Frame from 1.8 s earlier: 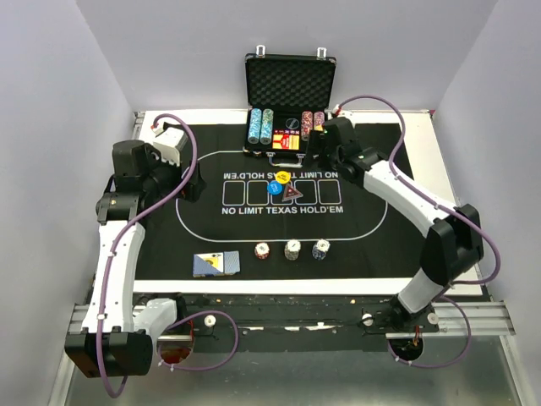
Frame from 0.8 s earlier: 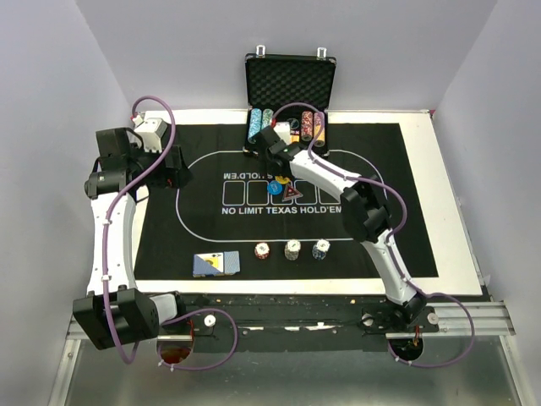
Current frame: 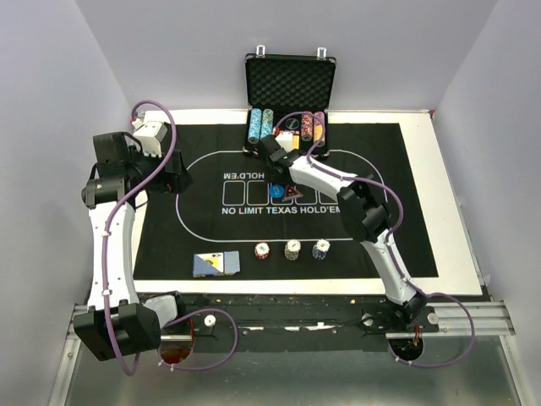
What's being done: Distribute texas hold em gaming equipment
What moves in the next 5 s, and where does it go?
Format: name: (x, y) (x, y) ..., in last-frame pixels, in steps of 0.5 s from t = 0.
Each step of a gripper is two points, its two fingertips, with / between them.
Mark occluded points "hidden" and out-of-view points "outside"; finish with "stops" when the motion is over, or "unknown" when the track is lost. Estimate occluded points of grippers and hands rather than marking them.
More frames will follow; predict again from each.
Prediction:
robot's left gripper: (165, 175)/(192, 179) (164, 177)/(192, 181) (163, 177)/(191, 182) (162, 178)/(191, 182) (162, 179)/(191, 184) (163, 181)/(191, 186) (162, 181)/(190, 186) (161, 180)/(190, 186) (161, 179)/(190, 186) (159, 179)/(188, 186) (149, 184)/(179, 188)
robot's right gripper: (274, 178)/(292, 178) (274, 179)/(296, 179) (275, 177)/(290, 177) (304, 183)/(315, 184) (349, 173)/(360, 176) (345, 147)/(359, 152) (271, 172)/(294, 170) (262, 192)/(284, 187) (265, 193)/(285, 189) (263, 195)/(277, 192) (205, 205)/(219, 201)

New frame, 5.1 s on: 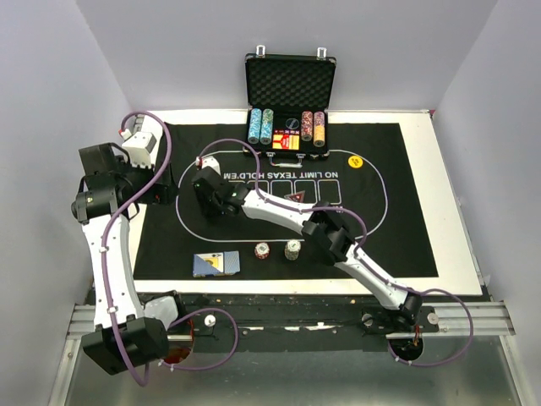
red and black triangular marker: (296, 199) (296, 199) hidden hidden hidden (328, 227) (341, 245) (346, 251) stops
robot's right gripper: (201, 205)/(214, 201) (195, 206)/(216, 197) (267, 185)/(288, 180) (279, 194)/(297, 189) (283, 194)/(296, 191) (311, 210)/(321, 208) (337, 230)/(346, 231) (336, 215)/(353, 218) (256, 226)/(282, 218) (251, 247)/(274, 238) (256, 250)/(270, 245)

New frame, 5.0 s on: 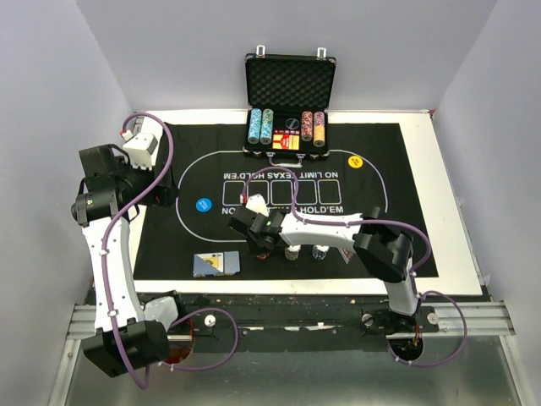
small stack of red chips: (262, 249) (262, 249) hidden hidden (224, 209) stops
small stack of red chips: (262, 251) (262, 251) (263, 250) (263, 250) (263, 250) (263, 250) (263, 250) (265, 251) (267, 251) (272, 236) (315, 197)
robot's right gripper: (257, 250)/(269, 245) (256, 249)/(269, 244) (237, 230)/(250, 225) (222, 210)/(234, 206) (217, 209)/(230, 204) (223, 212)/(247, 204) (255, 245)/(279, 235) (256, 251)/(274, 244) (260, 252)/(273, 247) (258, 239)/(270, 234) (328, 183)/(340, 184)

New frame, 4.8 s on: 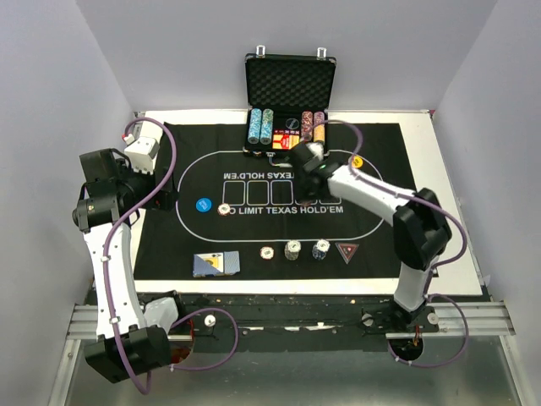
small stack of red chips: (306, 200) (330, 193) (353, 185) (368, 180) (368, 180) (368, 180) (368, 180) (368, 180) (368, 180) hidden (368, 180)
small stack of red chips: (267, 253) (267, 253) (267, 253) (267, 253) (267, 253) (267, 253) (267, 253) (267, 251) (277, 235) (314, 224) (346, 228)
robot's right gripper: (299, 197)/(312, 197) (358, 178)/(370, 182) (365, 175)/(379, 181) (335, 161)/(359, 167) (257, 225)/(284, 216) (256, 247)/(279, 236) (256, 257)/(276, 246) (259, 256)/(271, 250) (274, 234)/(285, 229) (307, 219)/(318, 218) (345, 225)/(357, 228)

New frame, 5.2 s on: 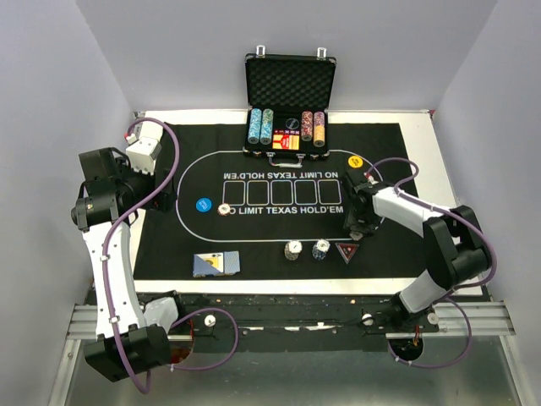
small stack of grey chips: (294, 247) (294, 247) (294, 247) (294, 247) (293, 247) (289, 243) (280, 233) (241, 218) (234, 220) stops
robot's right gripper: (352, 232)/(364, 236) (350, 207)/(371, 212) (303, 217)/(328, 214) (281, 240)/(305, 231) (283, 247)/(304, 239) (288, 248)/(301, 243) (277, 236)/(291, 232) (234, 219)/(246, 214) (228, 221)/(239, 216) (223, 221)/(245, 210) (269, 236)/(294, 222)

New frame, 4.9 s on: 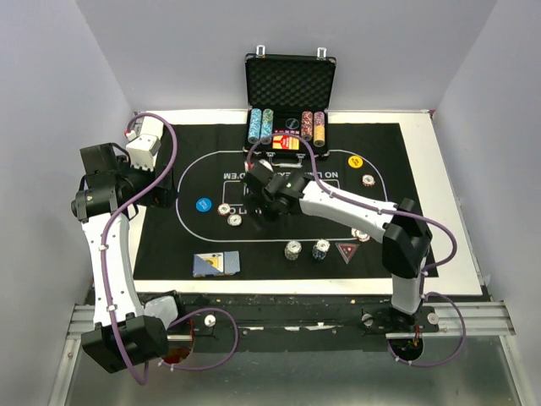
small stack of grey chips: (293, 248) (293, 248) (293, 248) (293, 248) (293, 247) (290, 240) (315, 203) (340, 176) (346, 174) hidden (347, 174)
robot's right gripper: (260, 225)/(286, 212) (279, 249)/(303, 235) (281, 251)/(301, 241) (284, 249)/(299, 242) (287, 251)/(299, 245) (285, 243)/(297, 237) (321, 186)/(334, 186) (340, 170)/(352, 172) (339, 172)/(359, 176) (306, 178)/(334, 179) (275, 237)/(300, 225)

